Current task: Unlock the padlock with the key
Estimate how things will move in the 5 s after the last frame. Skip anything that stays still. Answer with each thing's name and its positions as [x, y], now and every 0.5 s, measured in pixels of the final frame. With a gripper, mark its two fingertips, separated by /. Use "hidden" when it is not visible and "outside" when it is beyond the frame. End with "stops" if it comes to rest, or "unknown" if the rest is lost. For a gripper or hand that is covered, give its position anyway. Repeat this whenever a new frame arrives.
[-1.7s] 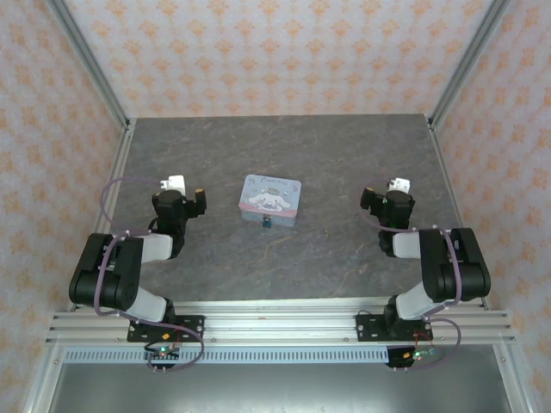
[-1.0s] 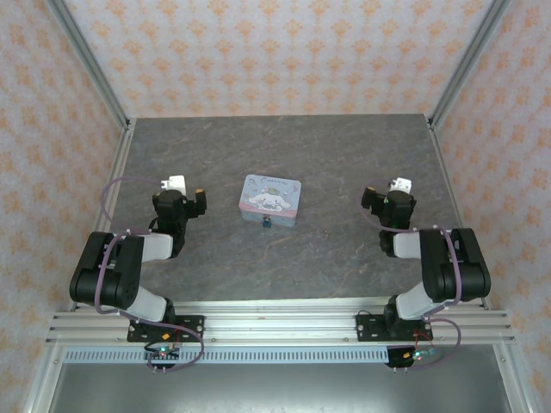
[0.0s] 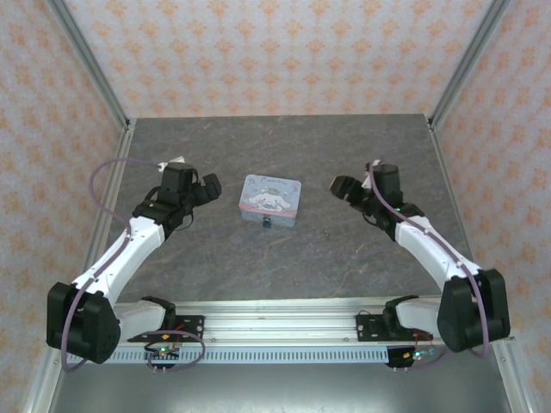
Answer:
small metal keys on ring: [326, 234] [326, 234] [326, 234] [326, 234] [326, 234] [326, 235] [326, 236] [325, 238] [318, 236] [315, 242] [314, 245]
robot's left gripper: [183, 193]/[212, 182] [198, 205]/[224, 191] [203, 206]/[228, 191] [206, 206]/[231, 192] [213, 208]/[239, 194] [221, 211]/[247, 199] [224, 212]/[250, 199] [224, 212]/[250, 200] [232, 212]/[255, 195] [232, 215]/[255, 198] [232, 216]/[255, 199]
robot's right gripper: [335, 185]/[352, 194] [297, 226]/[315, 229] [286, 210]/[304, 213] [309, 216]/[327, 219] [321, 228]/[333, 229] [323, 229]/[331, 230] [325, 232]/[333, 232] [328, 231]/[328, 231] [313, 225]/[313, 225] [307, 232]/[320, 234] [309, 239]/[322, 239]

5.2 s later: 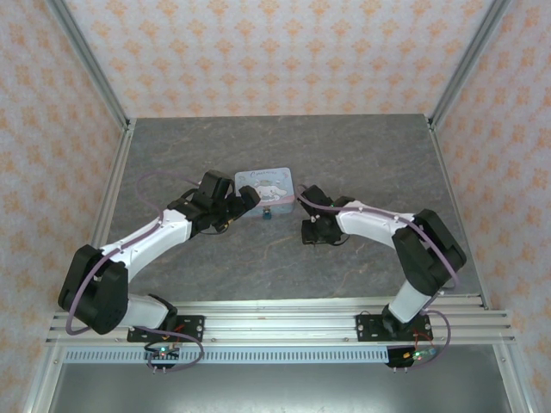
small metal keys on ring: [314, 245] [314, 245] [313, 243] [312, 242] [312, 242] [305, 228] [297, 211] [290, 198] stops
robot's left gripper: [232, 217]/[255, 200] [232, 217]/[255, 200] [232, 217]/[255, 200] [232, 217]/[255, 200] [233, 217]/[256, 200] [237, 220]/[260, 203] [256, 214]/[269, 199] [270, 207]/[277, 199] [280, 198]/[285, 192] stops
robot's right gripper: [309, 238]/[320, 237] [310, 240]/[319, 238] [310, 239]/[315, 238] [312, 236]/[312, 236] [311, 236]/[311, 236] [307, 233]/[307, 233] [302, 213]/[302, 213] [294, 196]/[294, 196] stops

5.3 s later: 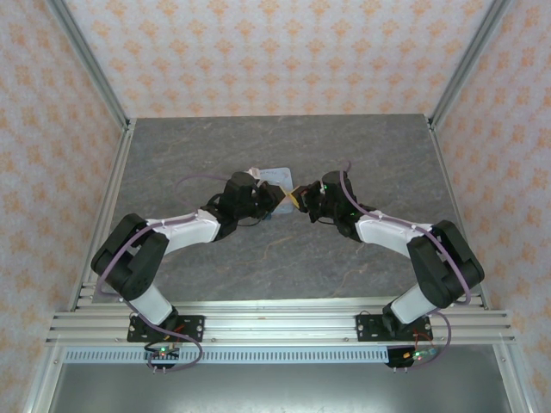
small metal keys on ring: [288, 195] [290, 198] [295, 195] [300, 193] [303, 194] [303, 193] [302, 192] [302, 192] [302, 191] [298, 188] [294, 185]
robot's left gripper: [285, 195]/[286, 194] [286, 194]/[286, 194] [294, 183]/[294, 183] [297, 190]/[297, 190] [298, 189]/[298, 189] [299, 189]/[299, 189] [299, 188]/[299, 188] [287, 184]/[296, 176] [278, 180]/[283, 165] [285, 190]/[289, 178] [291, 190]/[294, 182]
robot's right gripper: [291, 194]/[291, 194] [309, 187]/[312, 196] [311, 172]/[316, 180] [304, 176]/[308, 182] [302, 181]/[305, 186] [302, 186]/[304, 189] [304, 189]/[304, 189] [307, 191]/[307, 191] [308, 193]/[308, 193] [304, 187]/[304, 187] [298, 185]/[298, 185]

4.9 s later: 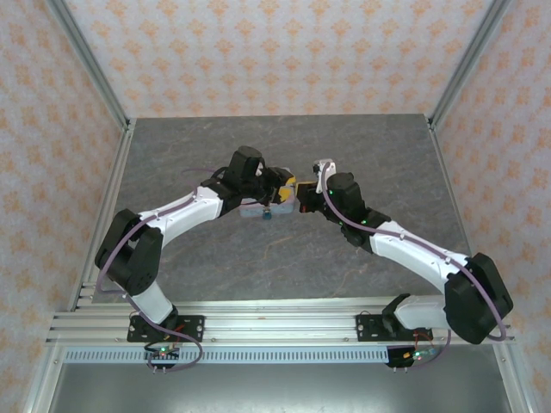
small metal keys on ring: [294, 185] [294, 185] [294, 185] [289, 179] [283, 174] [284, 175] [285, 176] [285, 178] [286, 181] [288, 187] [286, 191]
robot's left gripper: [291, 190]/[294, 181] [293, 190]/[295, 183] [294, 187]/[295, 184] [293, 185]/[293, 184] [283, 162]/[283, 162] [282, 158]/[282, 158] [283, 168]/[283, 168] [285, 168]/[285, 168] [284, 170]/[285, 170] [275, 178]/[288, 162] [276, 183]/[285, 172]
robot's right gripper: [299, 185]/[299, 185] [298, 185]/[298, 185] [298, 186]/[298, 186] [301, 180]/[314, 179] [302, 164]/[310, 174] [292, 164]/[297, 171] [289, 170]/[295, 173] [285, 175]/[290, 177] [287, 178]/[287, 178] [294, 189]/[294, 189] [290, 194]/[290, 194]

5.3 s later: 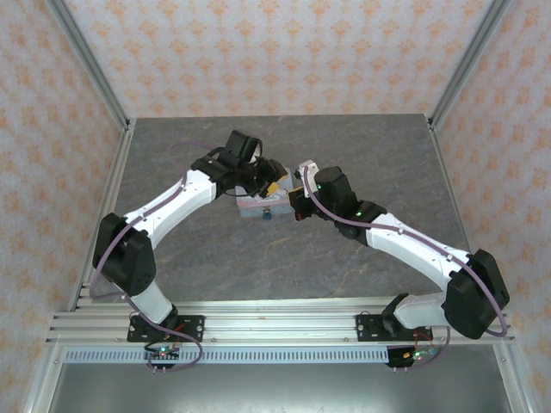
small metal keys on ring: [285, 193] [284, 191] [284, 191] [284, 191] [279, 182] [278, 170] [279, 156] stops
robot's left gripper: [277, 186]/[285, 177] [281, 188]/[287, 182] [284, 188]/[287, 184] [286, 186]/[286, 186] [278, 178]/[278, 178] [276, 157]/[276, 157] [275, 143]/[275, 143] stops
robot's right gripper: [291, 193]/[291, 193] [288, 192]/[289, 192] [289, 191]/[289, 191] [289, 191]/[289, 191] [304, 181]/[319, 179] [298, 161]/[303, 170] [294, 144]/[295, 153] [290, 137]/[289, 145] [280, 144]/[279, 150] [279, 145]/[278, 150] [278, 149]/[278, 151]

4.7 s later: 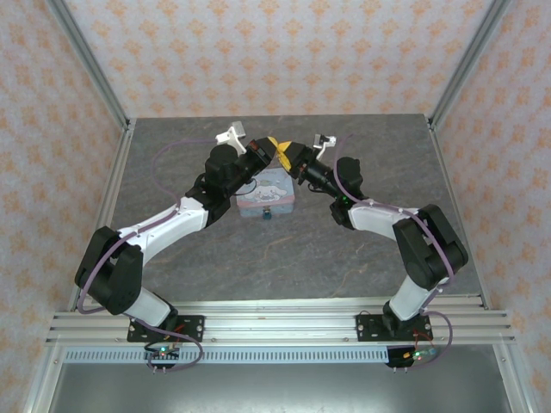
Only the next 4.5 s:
small metal keys on ring: [278, 153] [277, 155] [277, 155] [275, 160] [278, 168] [281, 177] [283, 182] stops
robot's left gripper: [274, 140]/[274, 140] [274, 140]/[274, 140] [273, 140]/[273, 140] [273, 146]/[273, 146] [263, 156]/[274, 145] [236, 172]/[258, 156] [239, 227]/[261, 221] [257, 220]/[272, 219] [259, 215]/[271, 215] [260, 212]/[271, 212]
robot's right gripper: [278, 146]/[278, 151] [278, 149]/[278, 151] [277, 151]/[277, 151] [278, 156]/[278, 156] [281, 160]/[281, 160] [289, 176]/[289, 176] stops

